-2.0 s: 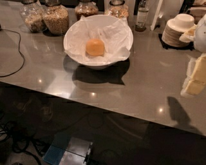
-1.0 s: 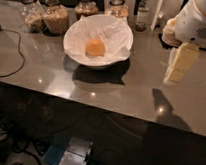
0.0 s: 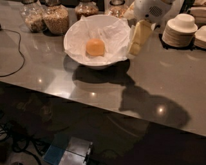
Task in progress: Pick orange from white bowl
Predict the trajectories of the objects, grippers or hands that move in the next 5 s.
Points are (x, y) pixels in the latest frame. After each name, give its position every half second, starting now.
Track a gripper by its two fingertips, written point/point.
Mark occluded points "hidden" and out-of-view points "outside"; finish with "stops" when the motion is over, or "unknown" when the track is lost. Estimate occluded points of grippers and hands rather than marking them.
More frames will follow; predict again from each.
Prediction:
robot gripper: (131, 57)/(125, 16) (124, 53)/(120, 14) (114, 50)/(114, 13) (102, 45)/(106, 15) (97, 43)/(104, 18) (92, 42)/(100, 22) (89, 44)/(97, 26) (88, 47)/(96, 28) (90, 50)/(97, 32) (92, 53)/(98, 36) (91, 54)/(97, 37)

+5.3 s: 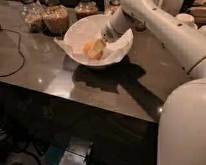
orange: (93, 51) (93, 51) (93, 51) (92, 51) (94, 51) (96, 52) (97, 52) (101, 52) (99, 54) (101, 51) (101, 51)
robot gripper: (91, 56)/(97, 38) (90, 58)/(96, 40) (88, 57)/(93, 40) (86, 55)/(91, 39) (87, 56)/(92, 39) (89, 57)/(95, 41) (90, 57)/(97, 44) (94, 57)/(99, 47) (102, 43)/(103, 39) (101, 23)/(101, 18) (98, 10)/(99, 5)

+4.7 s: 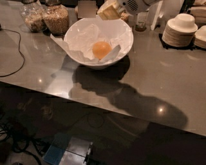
robot gripper: (100, 17)/(100, 11) (97, 11)/(99, 2) (95, 22)/(100, 5) (93, 34)/(101, 11) (95, 41)/(104, 16) (94, 44)/(103, 20) (92, 48)/(101, 26) (92, 53)/(99, 32) (92, 58)/(99, 38) (95, 61)/(101, 41) (96, 61)/(101, 42)

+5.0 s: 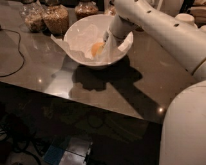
orange: (101, 51) (99, 52) (100, 52) (100, 52) (102, 51) (104, 46) (107, 32) (106, 13) (102, 3) (97, 22) (92, 42)
robot gripper: (96, 61)/(101, 42) (94, 59)/(99, 41) (93, 59)/(98, 41) (93, 59)/(99, 44) (95, 59)/(101, 45) (98, 55)/(103, 40) (99, 43)/(105, 26) (96, 29)/(102, 8) (92, 23)/(100, 0) (89, 43)/(96, 13) (85, 63)/(92, 26)

